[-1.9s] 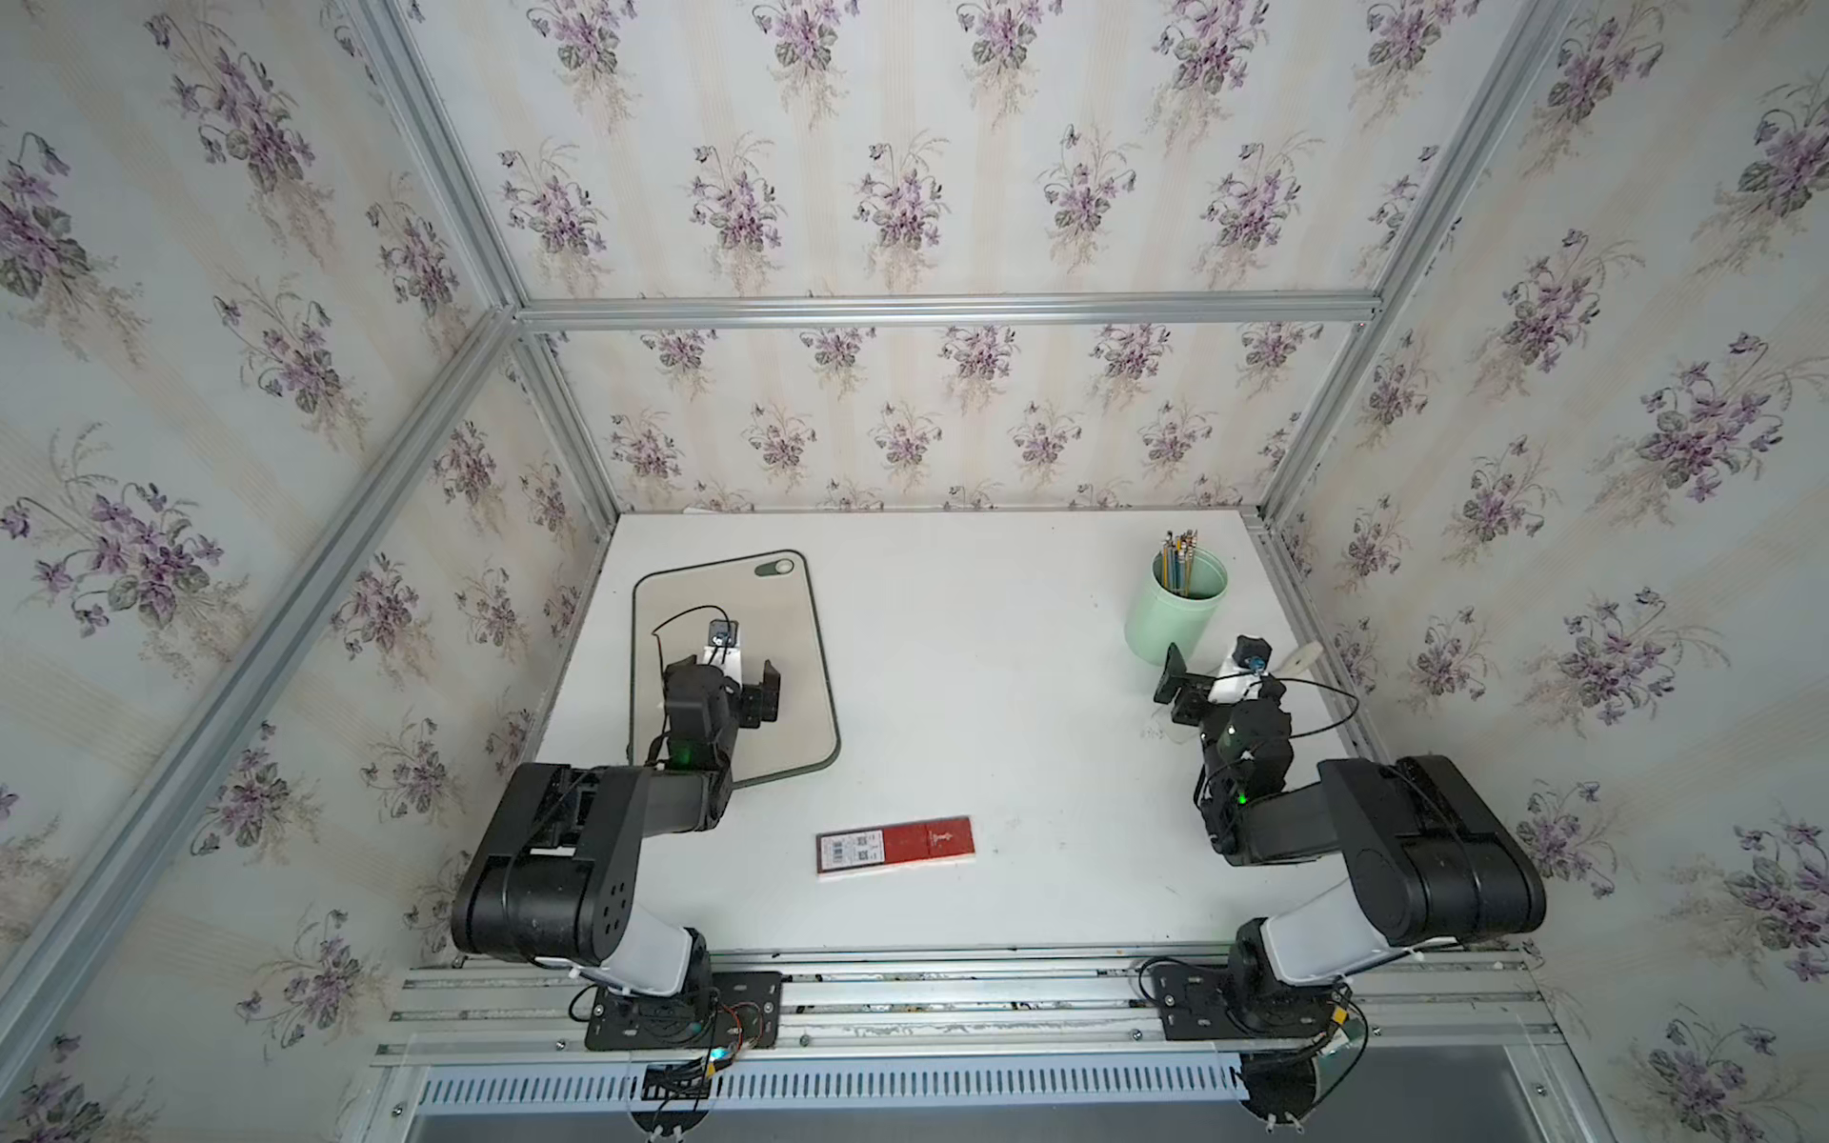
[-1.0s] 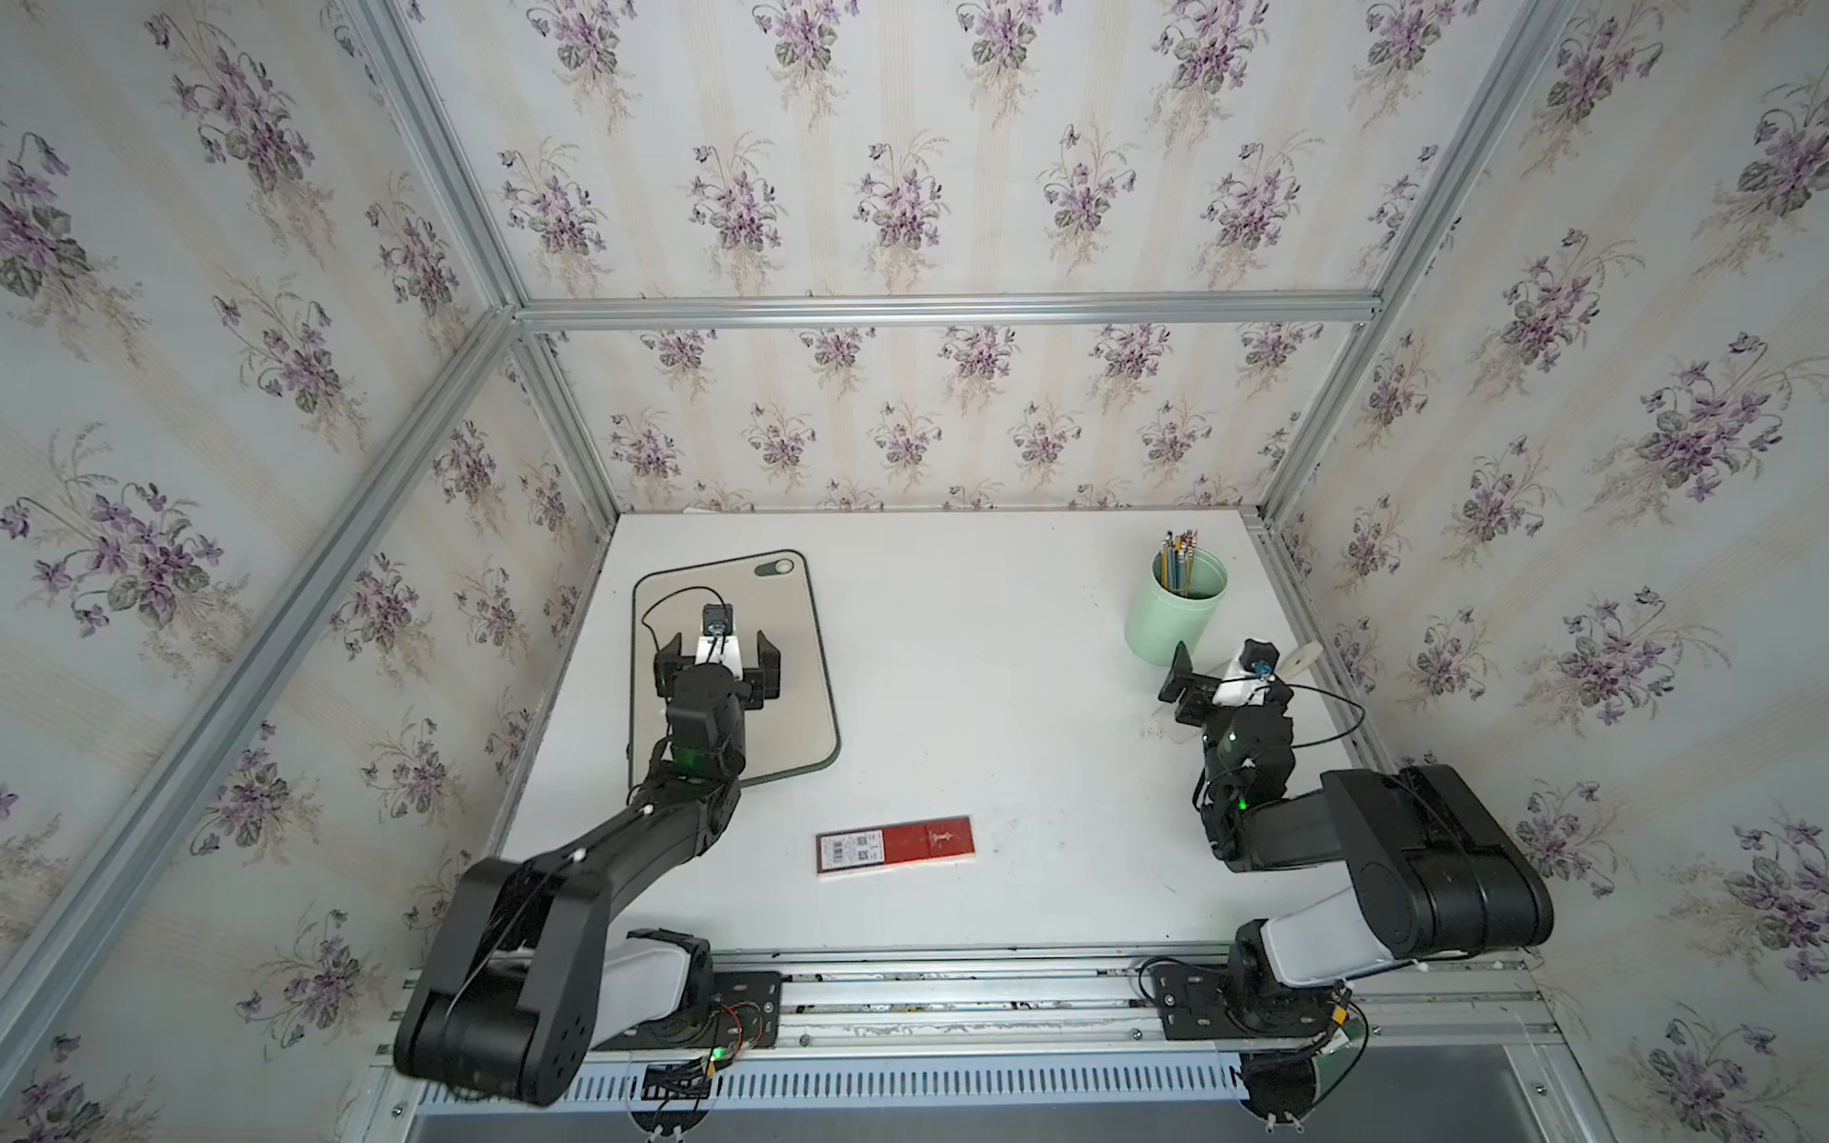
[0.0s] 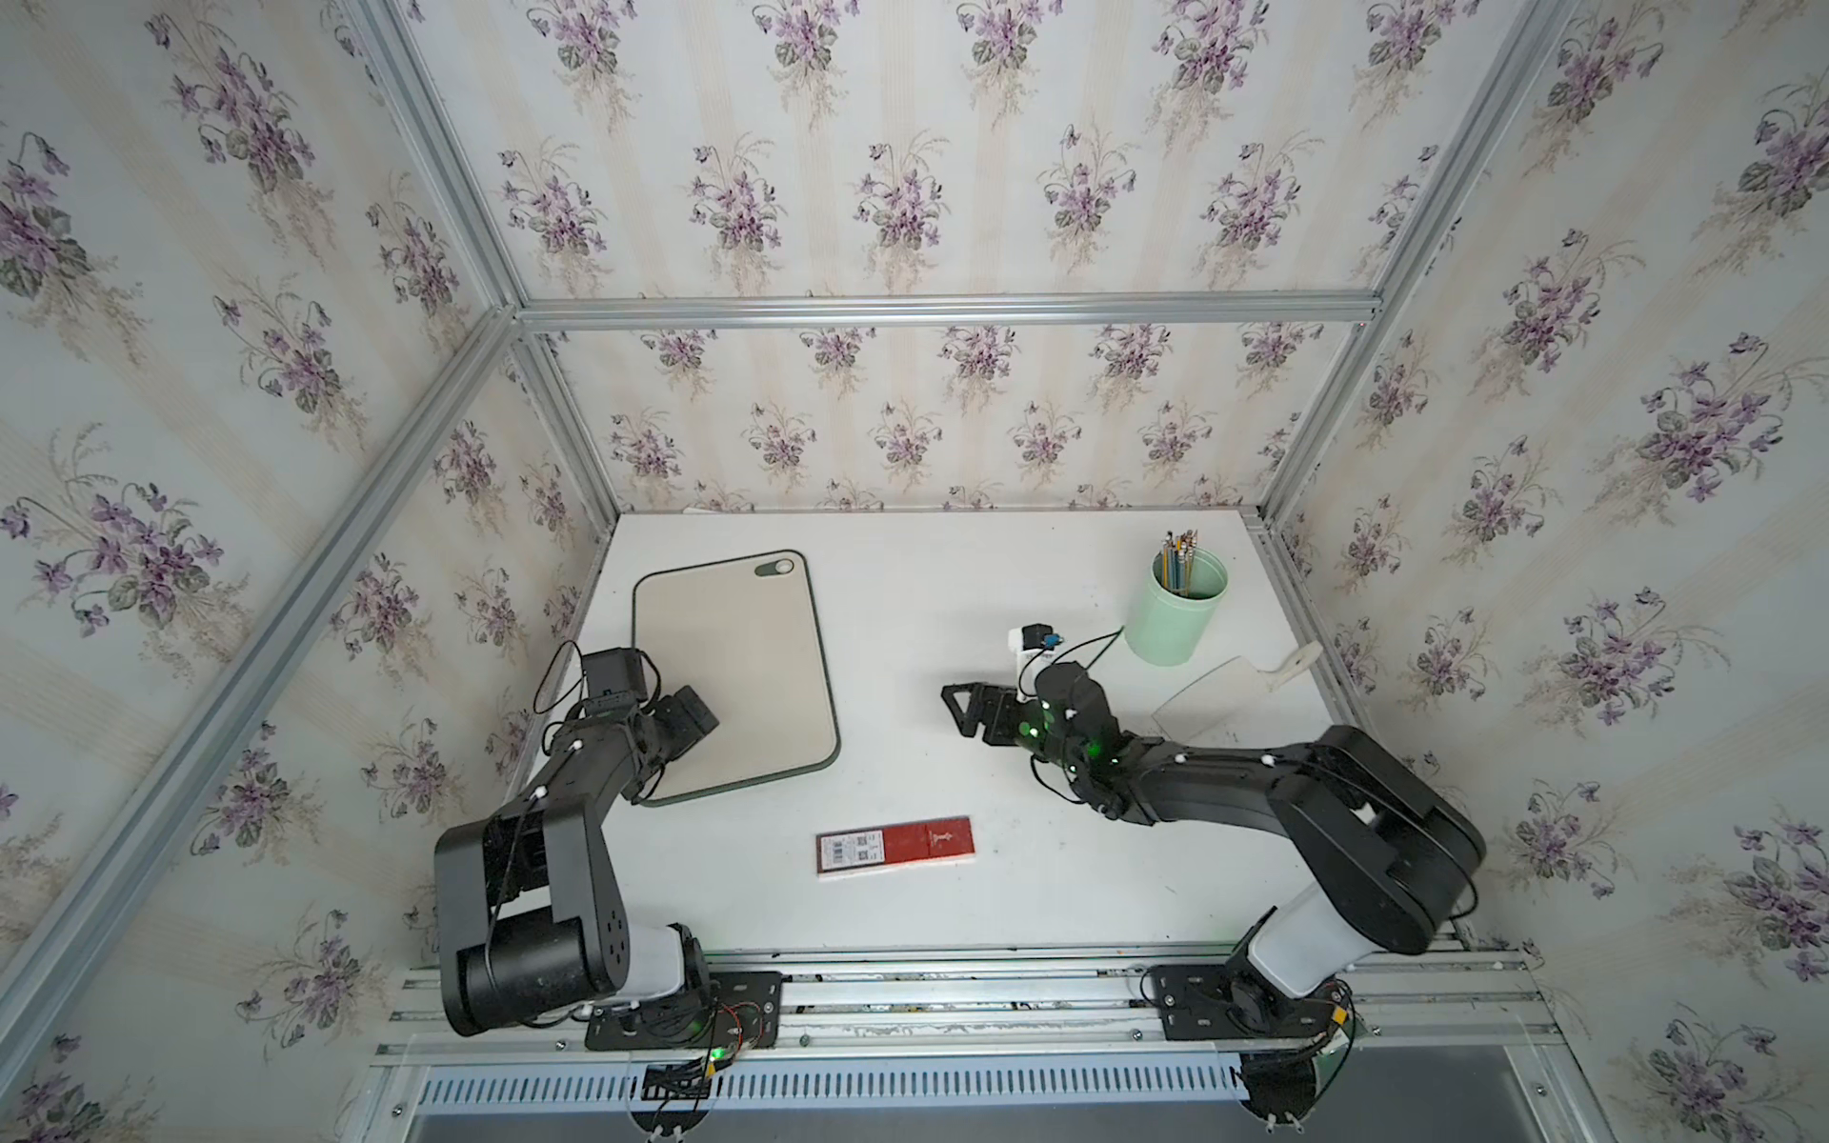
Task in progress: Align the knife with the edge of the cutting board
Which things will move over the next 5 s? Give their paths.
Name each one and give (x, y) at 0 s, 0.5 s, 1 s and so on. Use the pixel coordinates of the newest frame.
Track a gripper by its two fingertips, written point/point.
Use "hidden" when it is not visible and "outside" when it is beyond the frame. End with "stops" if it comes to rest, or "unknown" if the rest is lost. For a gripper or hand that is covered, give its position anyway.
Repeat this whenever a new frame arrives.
beige cutting board with green rim: (732, 674) (732, 674) (732, 674) (733, 674) (734, 674) (796, 638) (832, 617) (832, 617) (832, 617) (834, 618) (851, 625)
robot's left gripper: (646, 764)/(701, 718) (673, 739)/(724, 697) (797, 747)/(851, 726) (641, 752)/(698, 706) (625, 767)/(675, 716) (765, 723)/(813, 693) (805, 681)/(868, 671) (705, 613)/(758, 584) (686, 592)/(727, 555) (685, 567)/(720, 530) (725, 557)/(755, 522)
robot's right gripper: (946, 688)/(991, 693) (835, 705)/(880, 706) (876, 683)/(922, 687) (898, 687)/(942, 690) (894, 689)/(937, 692) (900, 684)/(946, 687) (950, 673)/(998, 686) (938, 670)/(983, 683) (928, 669)/(971, 684) stops

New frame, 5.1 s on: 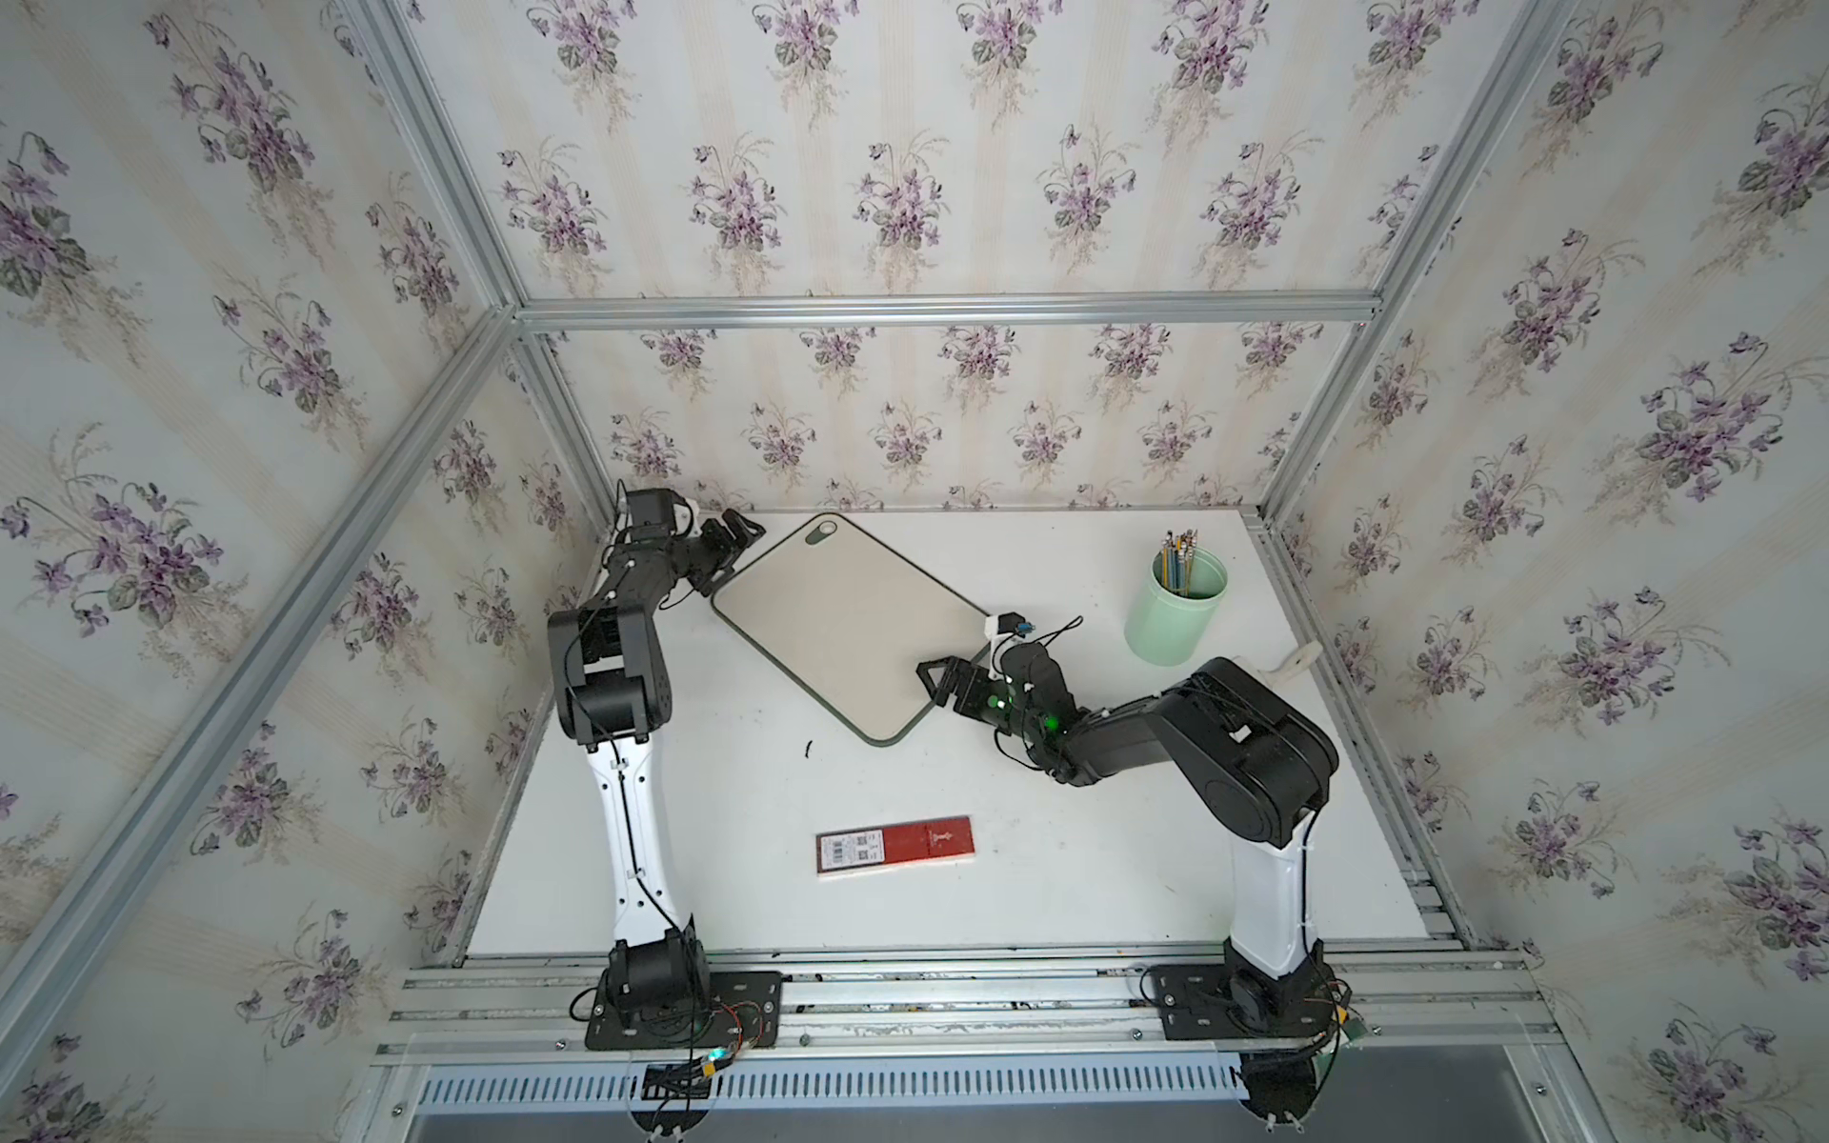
beige cutting board with green rim: (855, 626) (866, 657) (883, 703) (910, 748) (927, 747) (938, 739) stops
robot's left gripper: (732, 569)/(762, 533) (731, 661)/(768, 623) (748, 757)/(799, 727) (765, 804)/(822, 780) (780, 787)/(839, 770) (789, 777)/(849, 761) (798, 763)/(857, 748) (786, 782)/(848, 763) (759, 753)/(825, 737) (749, 791)/(817, 778) (752, 791)/(819, 778)
robot's right gripper: (921, 669)/(961, 684) (959, 652)/(1001, 673) (977, 690)/(1021, 708) (1010, 745)/(1056, 763) (1024, 762)/(1071, 779) (1026, 759)/(1080, 776) (1030, 744)/(1088, 762) (1020, 713)/(1077, 730) (1046, 663)/(1112, 667) (1130, 721)/(1182, 667) (1234, 734)/(1285, 683)

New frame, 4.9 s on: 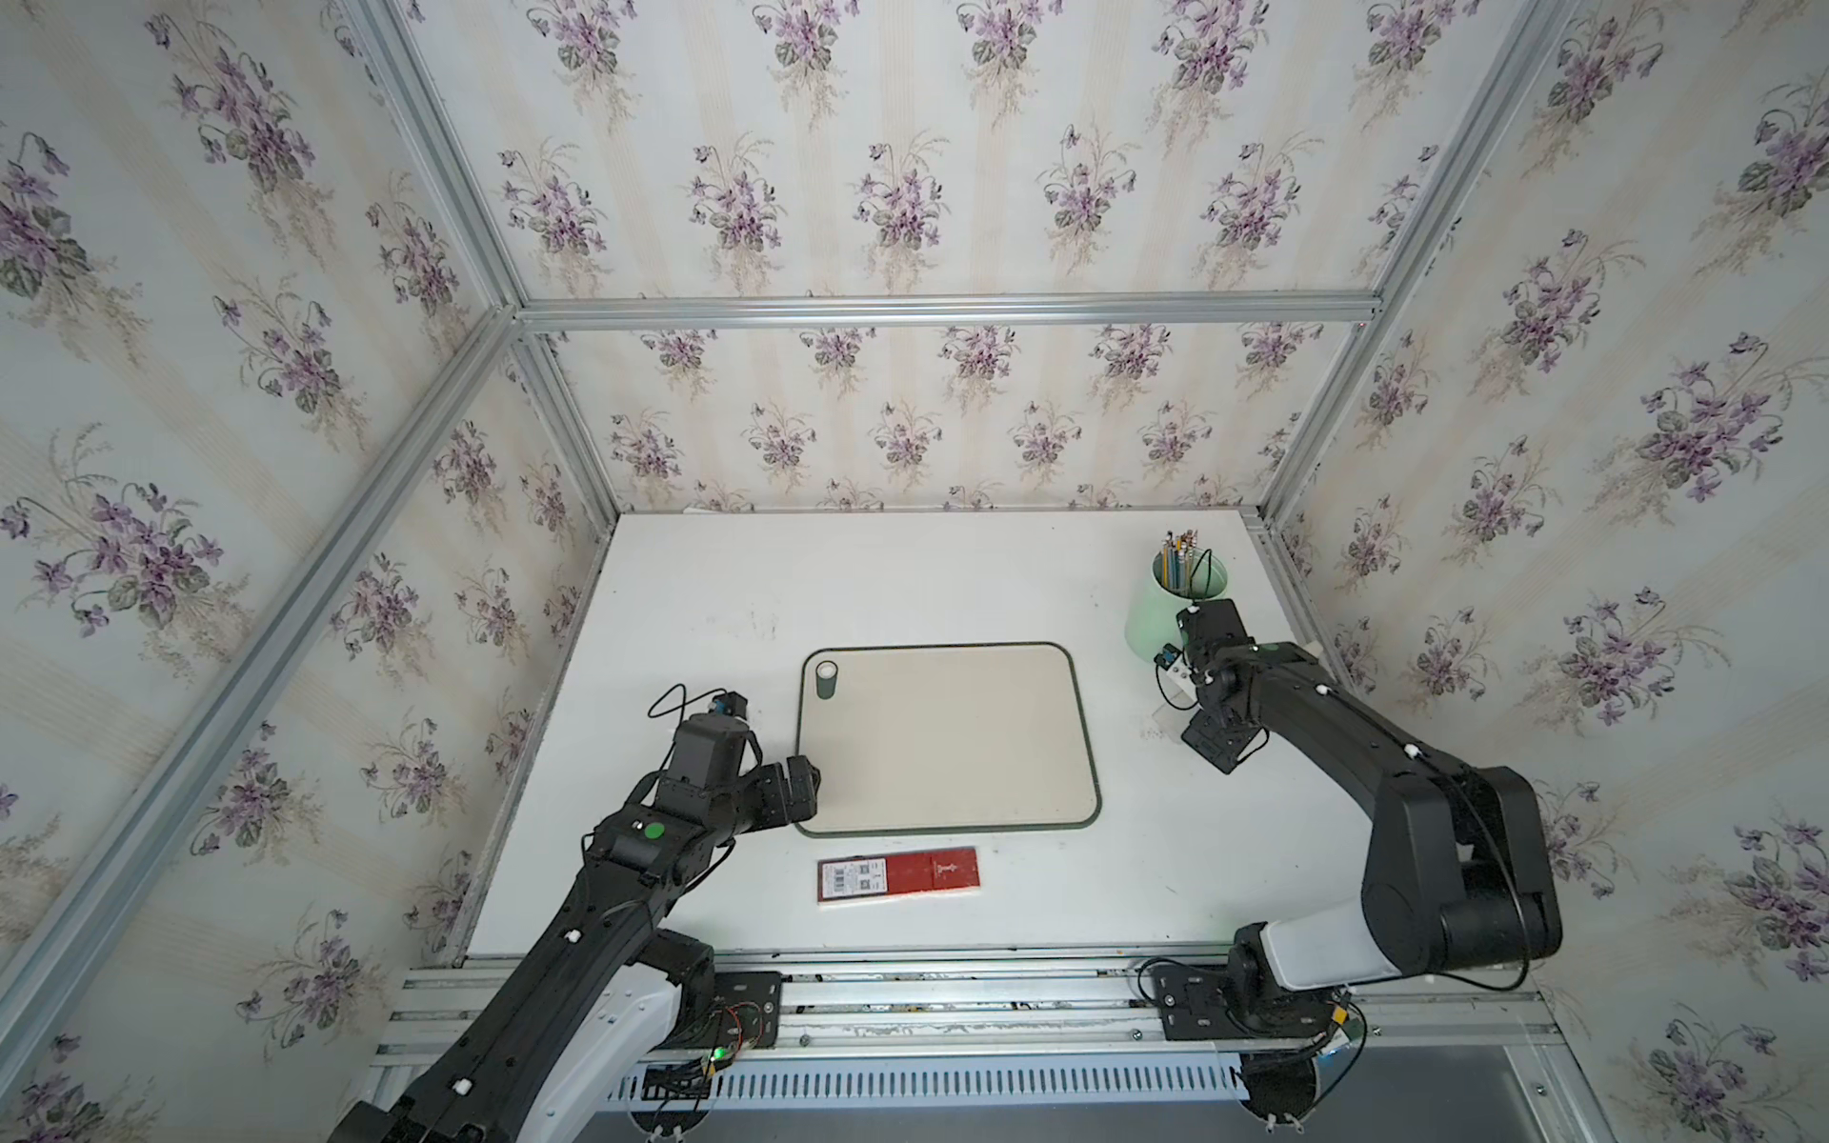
white kitchen knife: (1226, 692) (1224, 692) (1219, 673) (1212, 649) (1209, 649) (1209, 653) (1209, 657) (1212, 657) (1212, 657) (1210, 667) (1193, 707)
green cup with pencils: (1175, 606) (1169, 600) (1143, 582) (1113, 562) stops
robot's right gripper: (1227, 747)/(1275, 693) (1260, 725)/(1313, 680) (1218, 695)/(1269, 659) (1169, 652)/(1223, 626) (1221, 650)/(1281, 637) (1217, 651)/(1273, 647) (1210, 672)/(1270, 679) (1227, 668)/(1292, 670) (1220, 653)/(1281, 655) (1208, 670)/(1269, 689) (1192, 714)/(1243, 755)

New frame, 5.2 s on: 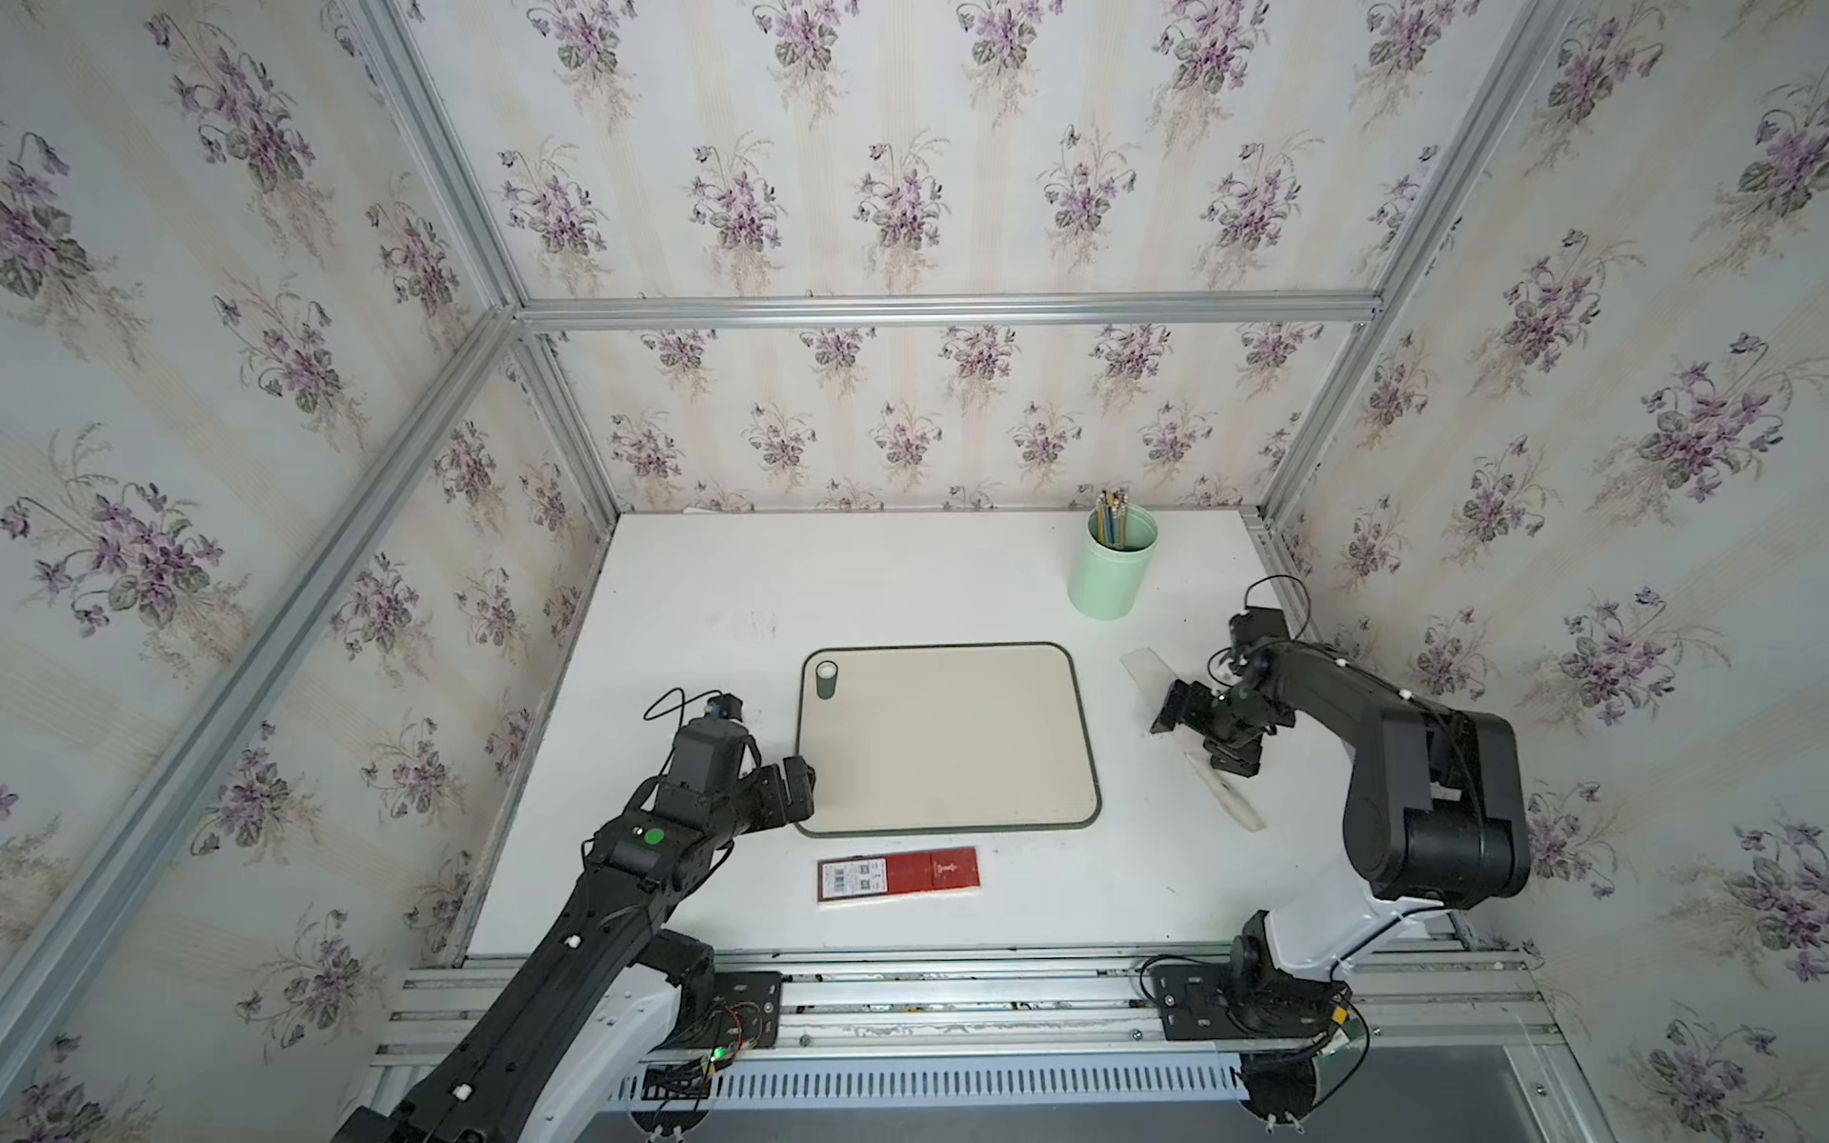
white kitchen knife: (1183, 729) (1130, 739) (1118, 738) (1116, 737) (1119, 736) (1126, 734) (1127, 734) (1131, 734) (1139, 733) stops
robot's right gripper: (1154, 735)/(1208, 769) (1100, 800)/(1147, 815) (1101, 798)/(1136, 808) (1101, 797)/(1133, 805) (1110, 759)/(1143, 767) (1112, 758)/(1144, 766) (1116, 764)/(1150, 774) (1129, 764)/(1160, 773) stops

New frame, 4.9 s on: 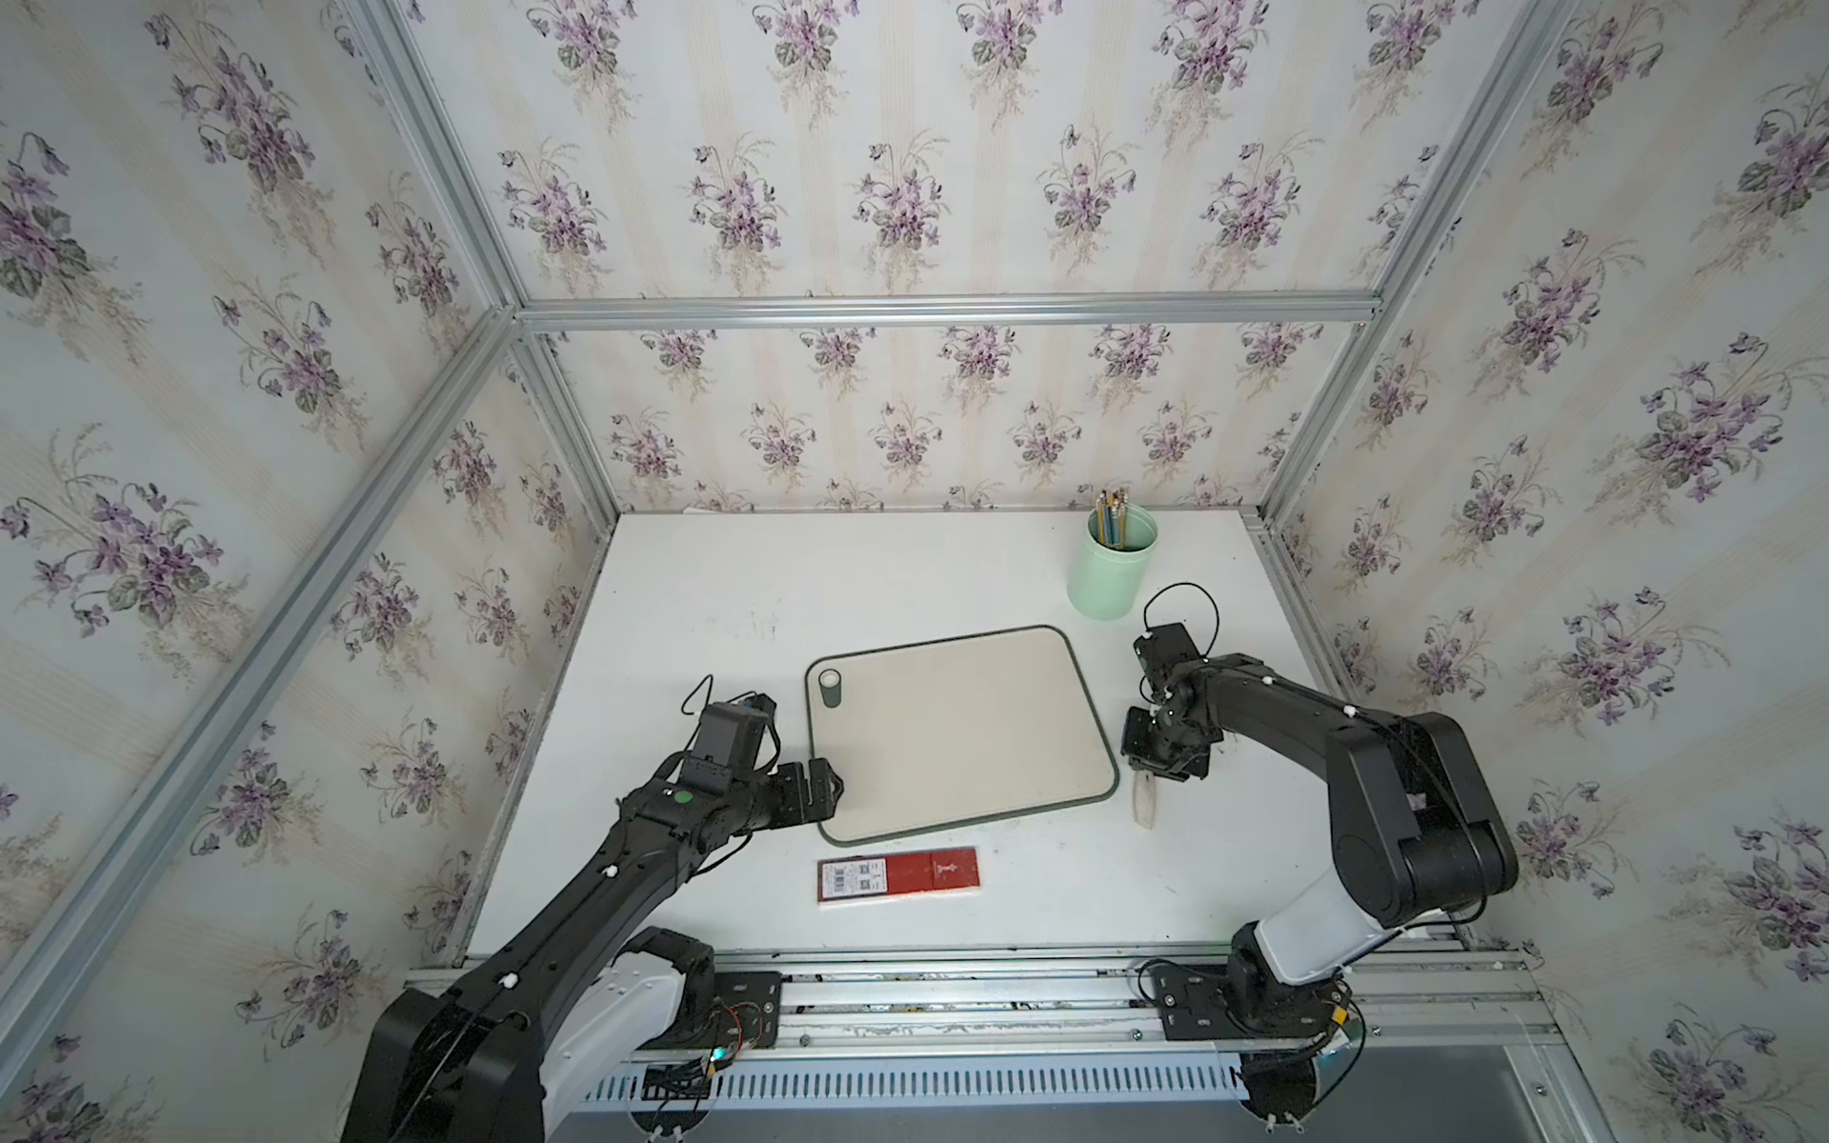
white kitchen knife: (1149, 729) (1152, 729) (1154, 731) (1154, 728) (1154, 726) (1138, 733) (1102, 757) (1091, 754) stops
robot's left gripper: (777, 798)/(840, 787) (781, 794)/(844, 782) (816, 774)/(873, 759) (828, 731)/(885, 716) (806, 707)/(865, 691) (766, 743)/(831, 729) (731, 778)/(801, 766) stops
robot's right gripper: (1138, 770)/(1157, 776) (1138, 764)/(1154, 770) (1133, 767)/(1148, 773) (1128, 762)/(1143, 768) (1134, 756)/(1148, 762) (1118, 760)/(1133, 765) (1088, 795)/(1104, 796) stops

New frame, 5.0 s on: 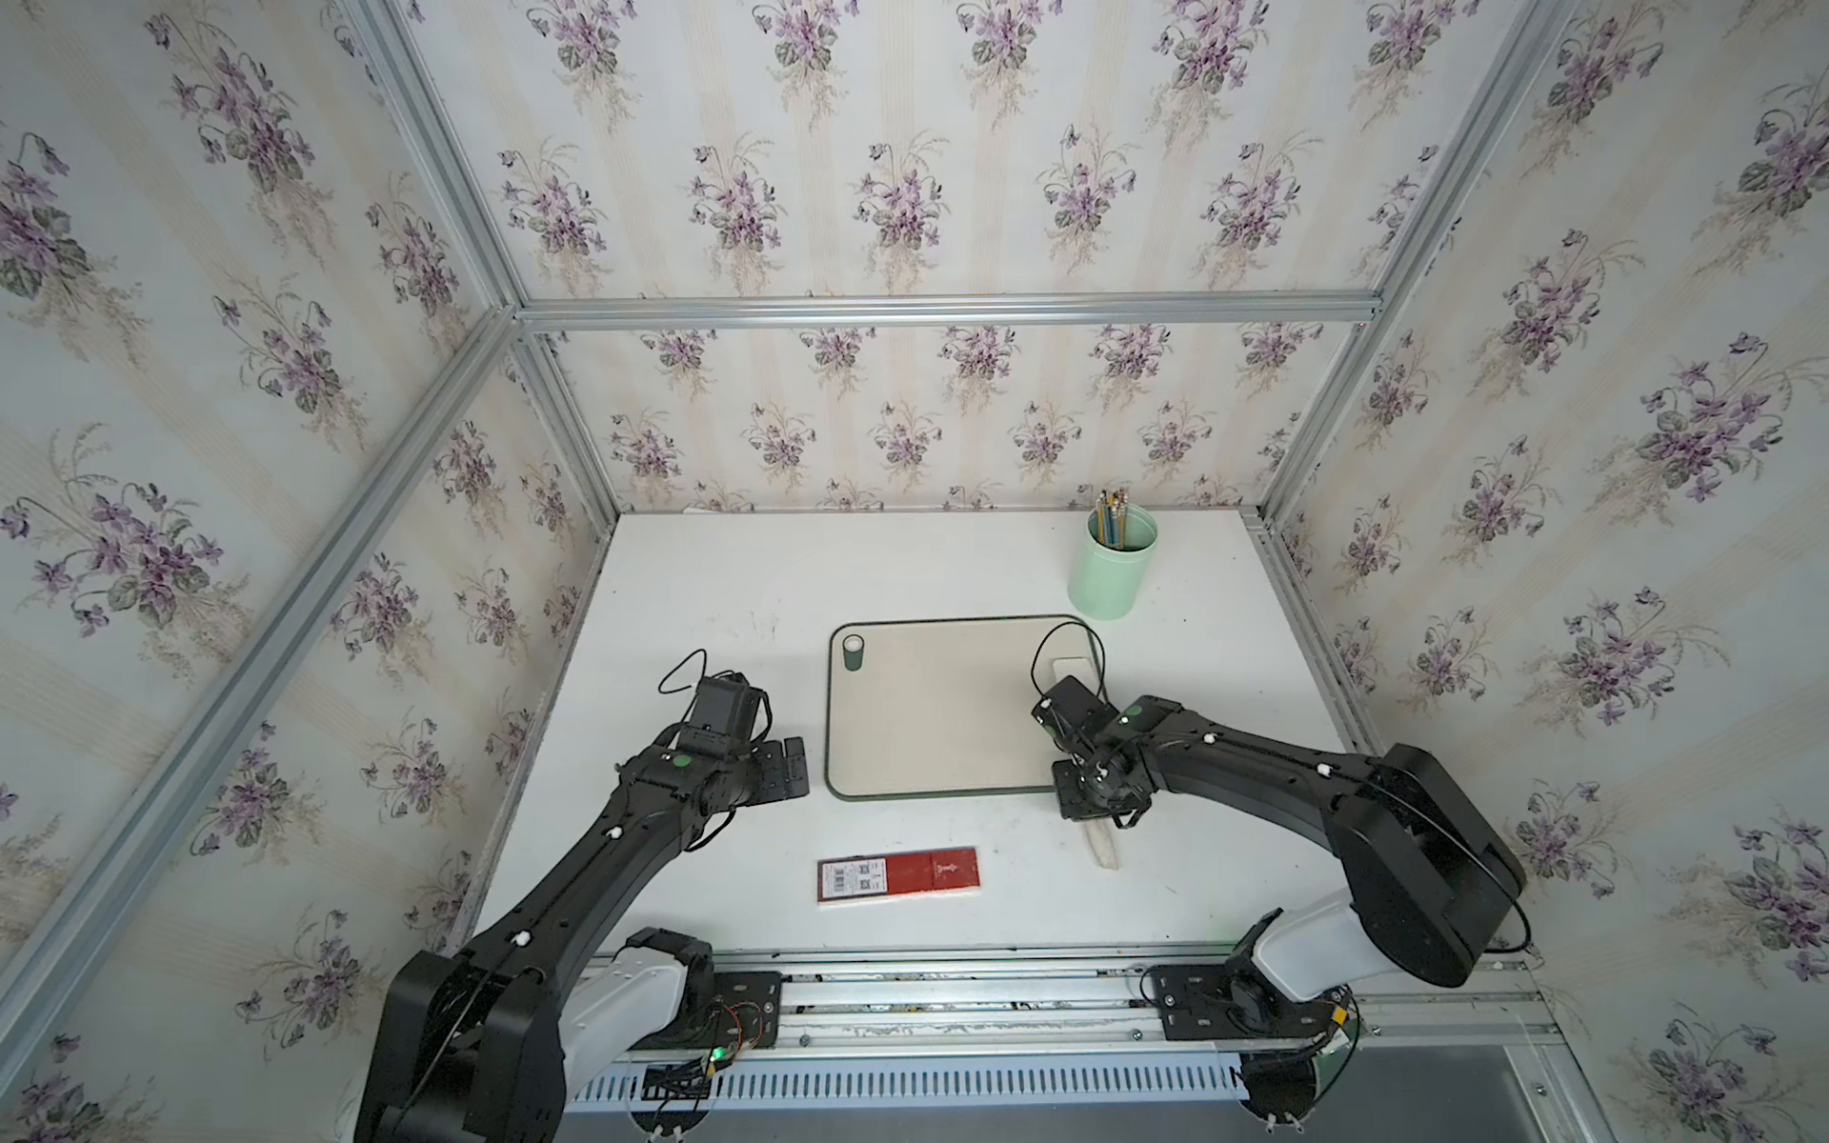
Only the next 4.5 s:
robot's left gripper: (731, 779)/(801, 766) (731, 779)/(801, 766) (731, 778)/(801, 766) (731, 779)/(801, 766) (732, 779)/(802, 768) (726, 765)/(797, 753) (678, 716)/(755, 708) (680, 679)/(751, 680) (692, 656)/(761, 660) (694, 656)/(762, 660)
robot's right gripper: (1078, 801)/(1094, 799) (1081, 813)/(1097, 811) (1083, 817)/(1099, 816) (1082, 816)/(1098, 815) (1063, 811)/(1109, 809) (1079, 710)/(1141, 715) (1174, 704)/(1248, 720) (1204, 661)/(1277, 682) (1183, 646)/(1255, 661) (1177, 644)/(1248, 657)

